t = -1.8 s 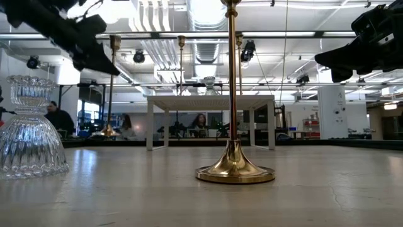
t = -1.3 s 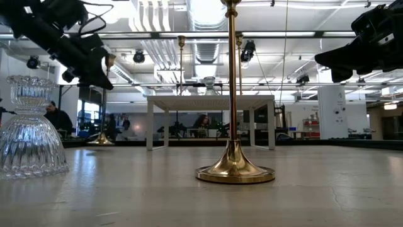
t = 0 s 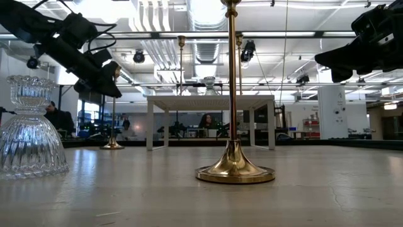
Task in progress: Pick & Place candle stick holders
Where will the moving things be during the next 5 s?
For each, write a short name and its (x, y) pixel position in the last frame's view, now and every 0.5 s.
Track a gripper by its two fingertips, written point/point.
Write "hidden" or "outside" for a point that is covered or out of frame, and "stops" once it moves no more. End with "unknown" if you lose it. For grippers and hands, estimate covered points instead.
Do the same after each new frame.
robot's left gripper: (119, 95)/(121, 94) (117, 92)/(122, 90) (101, 89)/(108, 87) (99, 19)/(97, 6) (113, 14)/outside (129, 13)/(121, 5) (101, 43)/(92, 33) (53, 76)/(38, 65) (40, 86)/(16, 75) (30, 94)/outside (57, 90)/outside

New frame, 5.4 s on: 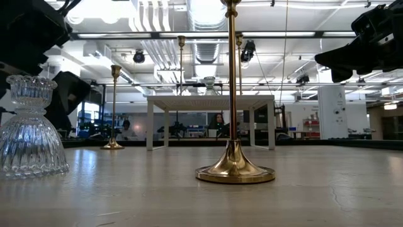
clear ribbed glass candle holder: (31, 127) (30, 125) (29, 122) (74, 99) (131, 71) (168, 62) (174, 79) (170, 80) stops
robot's left gripper: (66, 92)/(4, 64) (72, 108)/(7, 83) (65, 97)/(40, 86) (87, 85)/(69, 76) (159, 48)/(157, 42) (180, 50)/(183, 48) (182, 74)/(185, 73) (177, 77)/(181, 76) (176, 79)/(180, 78) (174, 80)/(180, 78) (175, 75)/(183, 72)

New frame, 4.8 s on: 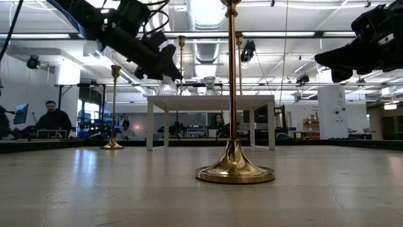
robot's left gripper: (175, 77)/(182, 75) (174, 65)/(183, 62) outside outside outside (91, 21)/(84, 16) (84, 44)/(76, 41) stops
robot's right gripper: (315, 59)/(315, 59) (315, 59)/(315, 59) (315, 59)/(315, 59) (315, 59)/(315, 59) (315, 59)/(315, 59) (315, 59)/(315, 59) (315, 59)/(315, 59) (315, 59)/(315, 59) (314, 53)/(314, 53) (325, 46)/(325, 46) (355, 62)/(355, 63)

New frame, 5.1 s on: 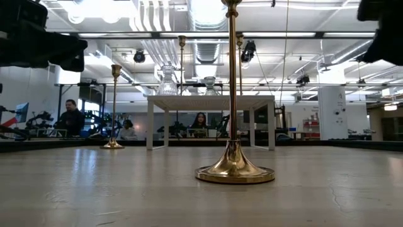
amber ribbed glass candle holder: hidden hidden hidden hidden hidden hidden (402, 115) (402, 98) (357, 78) (292, 77) (255, 68)
robot's right gripper: (364, 62)/(364, 62) outside outside outside outside outside outside outside (349, 67)/(346, 76) (286, 70)/(289, 75) (250, 64)/(252, 66)

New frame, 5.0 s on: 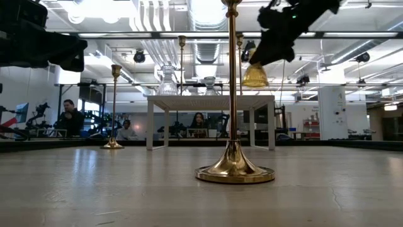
amber ribbed glass candle holder: (255, 68) (253, 76) (251, 81) stops
robot's right gripper: (250, 64)/(252, 66) (242, 74)/(245, 76) (245, 79)/(248, 81) (245, 79)/(248, 81) (245, 80)/(250, 83) (244, 79)/(250, 83) (243, 74)/(252, 80) (280, 57)/(287, 67) (324, 17)/(325, 32) outside/(320, 11) outside/(316, 13)

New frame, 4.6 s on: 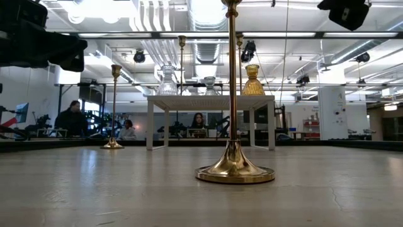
brass candlestick: (234, 90) (234, 90) (234, 90) (234, 90) (233, 89) (226, 75) (221, 65) (218, 57) (215, 49) (211, 54) (208, 60)
robot's right gripper: outside/(318, 8) (323, 7)/(317, 21) (307, 32)/(295, 57) (258, 57)/(251, 81) (226, 68)/(224, 83) (212, 60)/(212, 61) (219, 35)/(219, 35) (222, 26)/(222, 27) (211, 47)/(211, 48) (205, 56)/(205, 57) (203, 61)/(203, 61)

